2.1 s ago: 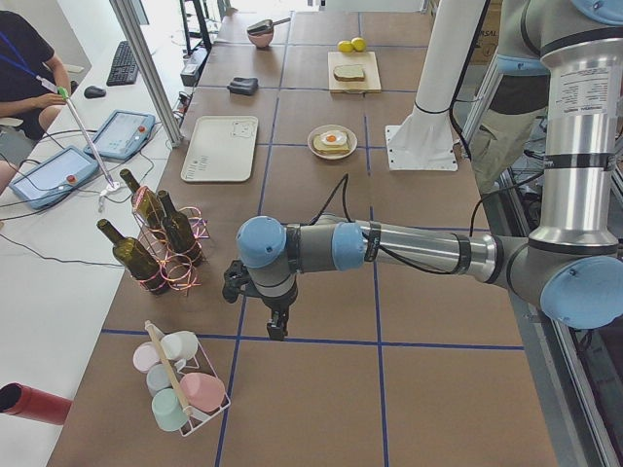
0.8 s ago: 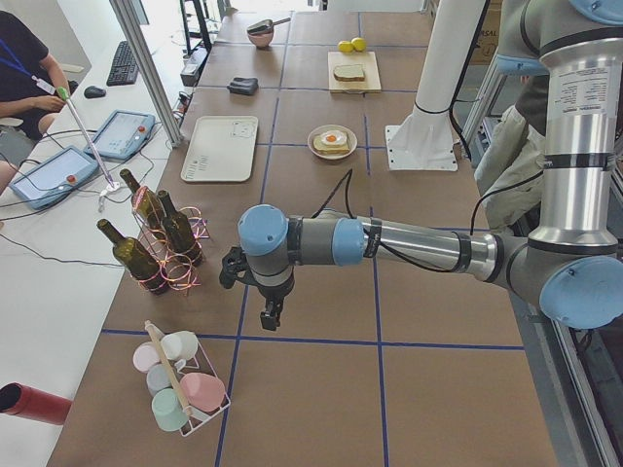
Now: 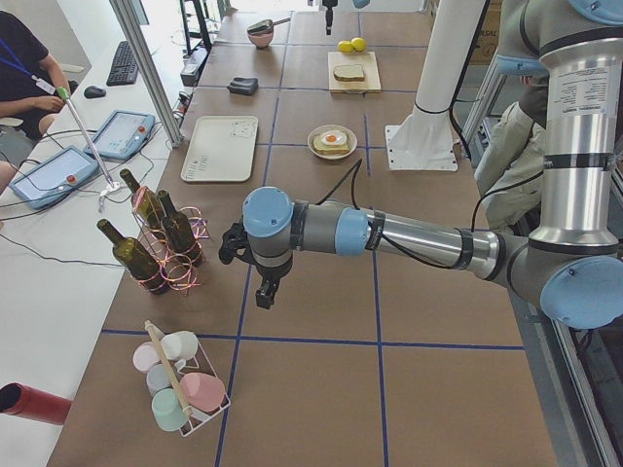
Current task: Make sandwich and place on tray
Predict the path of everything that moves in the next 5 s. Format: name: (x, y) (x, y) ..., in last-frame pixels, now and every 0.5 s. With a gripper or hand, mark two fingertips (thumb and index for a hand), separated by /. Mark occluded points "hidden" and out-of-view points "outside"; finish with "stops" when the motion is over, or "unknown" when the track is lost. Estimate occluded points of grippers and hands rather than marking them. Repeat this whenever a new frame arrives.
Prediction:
plain bread slice: (349, 72) (349, 72) (349, 72) (349, 72) (349, 72) (349, 72) (348, 73) (345, 75) (341, 78) (338, 84) (335, 105)
robot's right gripper: (331, 36)/(331, 31) (336, 56)/(336, 51) (345, 65)/(345, 60) (348, 68)/(348, 63) (349, 69)/(349, 65) (350, 69)/(350, 68) (350, 68)/(350, 67) (350, 66)/(350, 66) (348, 67)/(348, 67) (338, 81)/(338, 81) (335, 110)/(335, 110)

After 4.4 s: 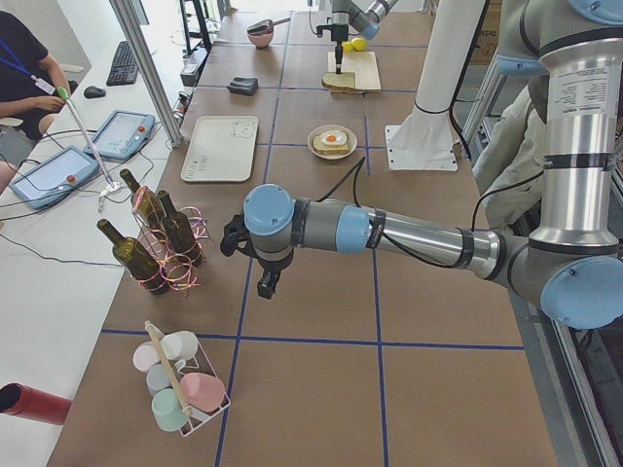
plain bread slice: (339, 80) (335, 101) (332, 121) (330, 132) stops
robot's left gripper: (271, 290)/(285, 257) (272, 291)/(285, 259) (272, 292)/(285, 259) (272, 292)/(285, 259) (271, 291)/(285, 258) (272, 271)/(288, 240) (287, 228)/(299, 199) (303, 177)/(307, 152) (328, 168)/(327, 148) (337, 167)/(336, 154) (337, 164)/(336, 154)
robot's right gripper: (340, 76)/(340, 76) (335, 105)/(335, 105) (333, 123)/(333, 123) (331, 126)/(331, 126) (333, 128)/(333, 128) (331, 126)/(332, 125) (322, 100)/(325, 99) (316, 77)/(321, 76) (318, 70)/(322, 68) stops

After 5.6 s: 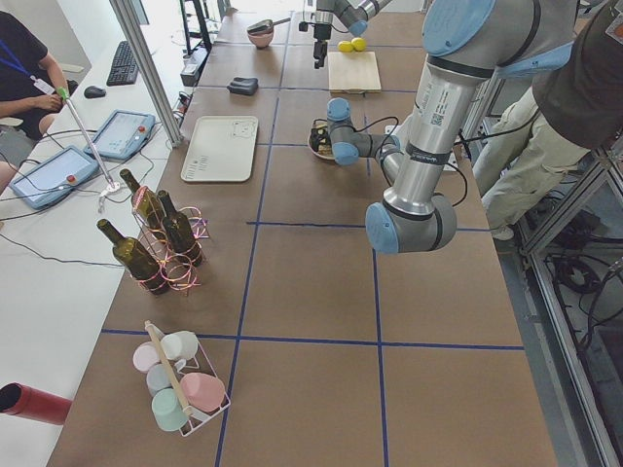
plain bread slice: (332, 136) (334, 134) (323, 130) (289, 128) (255, 126) (233, 130) (225, 135) stops
round plate with toast and fried egg: (332, 142) (334, 139) (323, 136) (288, 134) (254, 131) (232, 136) (224, 142) (221, 145) stops
robot's left gripper: (340, 164)/(340, 156) (340, 157)/(340, 156) (335, 151)/(334, 150) (308, 146)/(308, 145) (270, 145)/(270, 144) (243, 151)/(243, 150) (235, 160)/(235, 159) (234, 158)/(234, 157) (238, 162)/(233, 152) (248, 175)/(245, 164) (251, 204)/(254, 191)
robot's right gripper: (319, 70)/(323, 68) (319, 70)/(323, 68) (319, 69)/(324, 67) (322, 67)/(326, 65) (322, 66)/(327, 65) (322, 67)/(326, 65) (321, 67)/(326, 66) (321, 67)/(326, 66) (321, 67)/(326, 65) (314, 58)/(319, 56) (312, 43)/(315, 37)

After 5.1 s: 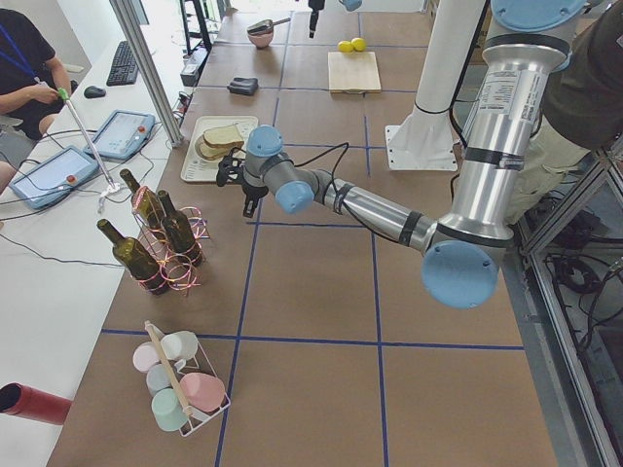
hand on the right: (60, 92)/(64, 100) (59, 95)/(61, 105) (58, 96)/(60, 107) (58, 93)/(61, 102) (59, 93)/(63, 101) (59, 92)/(64, 99) (59, 91)/(65, 98) (59, 91)/(65, 98) (62, 89)/(68, 95) (73, 79)/(78, 84) (82, 70)/(88, 75)
robot's left gripper: (250, 212)/(253, 199) (236, 270)/(248, 251) (255, 307)/(269, 276) (271, 317)/(283, 285) (272, 317)/(284, 284) (274, 321)/(285, 287) (289, 334)/(298, 300) (293, 336)/(301, 301) stops
robot's right gripper: (313, 40)/(315, 34) (322, 19)/(321, 10) (331, 9)/(328, 0) stops

